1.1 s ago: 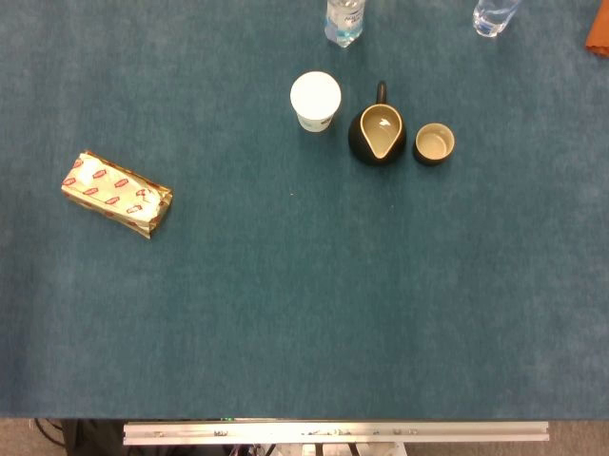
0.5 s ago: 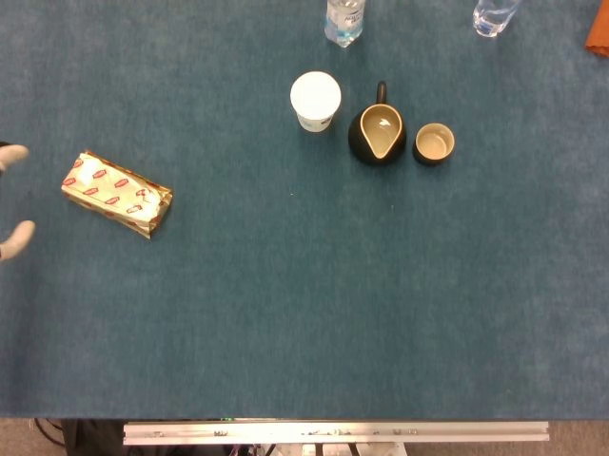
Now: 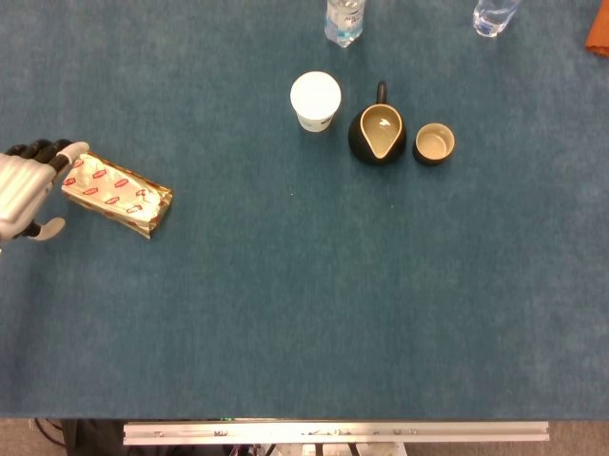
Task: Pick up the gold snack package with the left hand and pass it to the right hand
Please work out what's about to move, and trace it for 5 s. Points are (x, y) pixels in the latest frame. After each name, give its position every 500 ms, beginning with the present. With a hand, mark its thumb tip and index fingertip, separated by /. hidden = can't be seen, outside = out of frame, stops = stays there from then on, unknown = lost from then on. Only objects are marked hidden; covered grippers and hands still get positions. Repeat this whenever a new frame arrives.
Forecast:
gold snack package: (117, 194) (117, 194) (117, 196) (122, 198) (142, 196) (185, 199) (231, 215) (257, 234) (270, 244) (271, 248) (305, 228)
left robot hand: (62, 221)/(87, 146) (78, 215)/(108, 147) (86, 213)/(113, 157) (97, 213)/(114, 170) (120, 216)/(127, 172) (164, 226)/(166, 180) (209, 245)/(210, 196) (235, 262)/(236, 209) (247, 270)/(248, 214) (245, 272)/(251, 219) (203, 260)/(216, 197)
right robot hand: outside outside outside outside outside (482, 229)/(436, 160) (376, 247)/(312, 193) (326, 249)/(252, 203) (307, 255)/(236, 214) (301, 255)/(254, 226) (340, 236)/(300, 205)

